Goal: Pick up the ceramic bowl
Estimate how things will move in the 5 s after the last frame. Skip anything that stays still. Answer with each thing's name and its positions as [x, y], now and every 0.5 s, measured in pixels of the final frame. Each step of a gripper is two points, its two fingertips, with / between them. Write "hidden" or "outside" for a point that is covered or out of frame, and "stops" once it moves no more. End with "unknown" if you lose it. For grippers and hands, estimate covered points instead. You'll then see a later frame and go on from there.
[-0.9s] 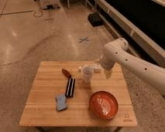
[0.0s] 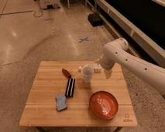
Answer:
red ceramic bowl: [104, 105] [104, 105] [104, 105] [104, 105] [104, 105] [104, 105] [104, 105] [104, 105] [104, 105] [104, 105] [101, 103]
robot's right gripper: [105, 77]/[95, 63] [105, 77]/[95, 63] [108, 82]/[96, 69] [112, 92]/[97, 79] [114, 99]/[99, 87] [117, 102]/[101, 91] [120, 105]/[103, 96] [120, 106]/[103, 98] [119, 107]/[103, 99] [115, 106]/[106, 101] [112, 103]/[108, 101]

